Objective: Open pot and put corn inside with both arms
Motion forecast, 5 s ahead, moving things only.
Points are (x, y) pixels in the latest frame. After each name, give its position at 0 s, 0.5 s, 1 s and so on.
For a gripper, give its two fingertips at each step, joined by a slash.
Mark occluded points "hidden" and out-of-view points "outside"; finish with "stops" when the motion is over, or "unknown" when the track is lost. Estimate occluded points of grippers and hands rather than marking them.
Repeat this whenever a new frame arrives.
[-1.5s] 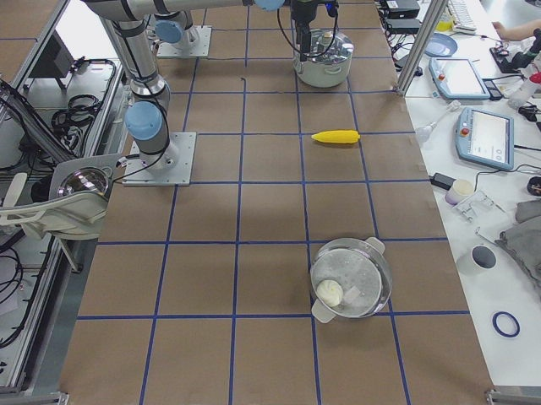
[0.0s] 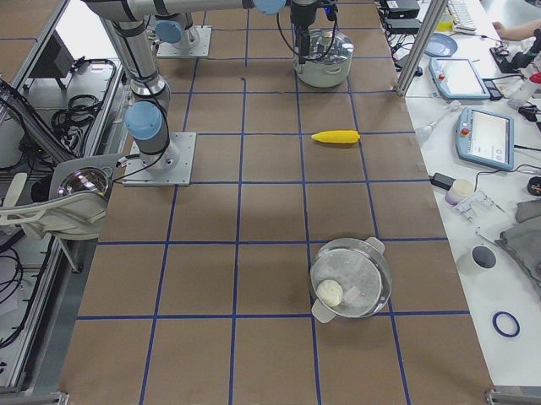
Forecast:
robot's left gripper: outside outside outside outside outside outside outside/(317, 8) (327, 11)/(332, 21) (330, 24)/(335, 35) (327, 30)/(331, 41) (327, 35)/(330, 42)
robot's right gripper: (299, 47)/(302, 63) (299, 48)/(303, 64) (299, 49)/(302, 65) (304, 54)/(308, 71) (322, 74)/(326, 91) (337, 97)/(340, 114) (342, 115)/(345, 131) (341, 123)/(343, 140) (340, 126)/(342, 142) (340, 127)/(342, 143) (339, 131)/(340, 143)

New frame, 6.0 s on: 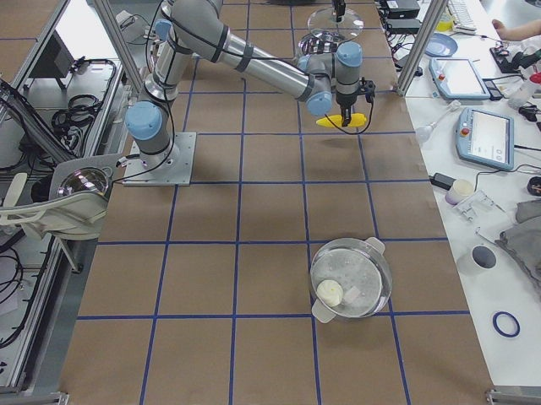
yellow corn cob: (342, 121) (336, 83) (329, 45) (325, 40) (323, 46) (324, 51) (324, 57) stops
glass pot lid: (336, 23) (320, 18) (305, 14) (297, 21) (293, 28) stops
robot's left gripper: (336, 14)/(338, 20) outside/(328, 3) (312, 1)/(313, 7) (303, 13)/(303, 19) (298, 17)/(299, 23) (299, 19)/(299, 24) (299, 12)/(301, 22) (299, 3)/(301, 12) outside outside outside
robot's right gripper: (344, 117)/(345, 123) (342, 73)/(343, 78) (334, 39)/(334, 44) (326, 38)/(326, 43) (324, 45)/(324, 50) (323, 46)/(323, 55) (324, 38)/(325, 52) (325, 32)/(327, 46) (324, 40)/(330, 56) (306, 45)/(313, 62) (303, 48)/(311, 64)

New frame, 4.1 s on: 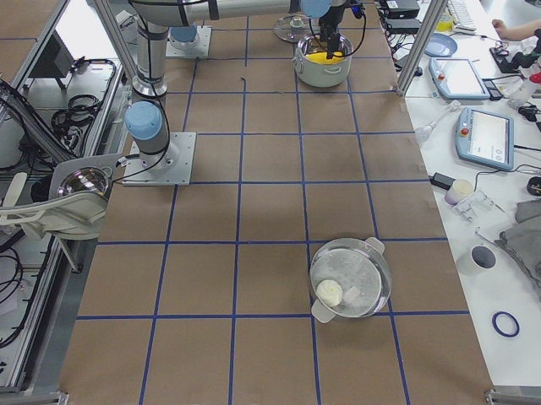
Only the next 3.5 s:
robot's right gripper: (323, 41)/(329, 57) (304, 46)/(311, 62) (303, 49)/(311, 64) (300, 52)/(307, 67) stops

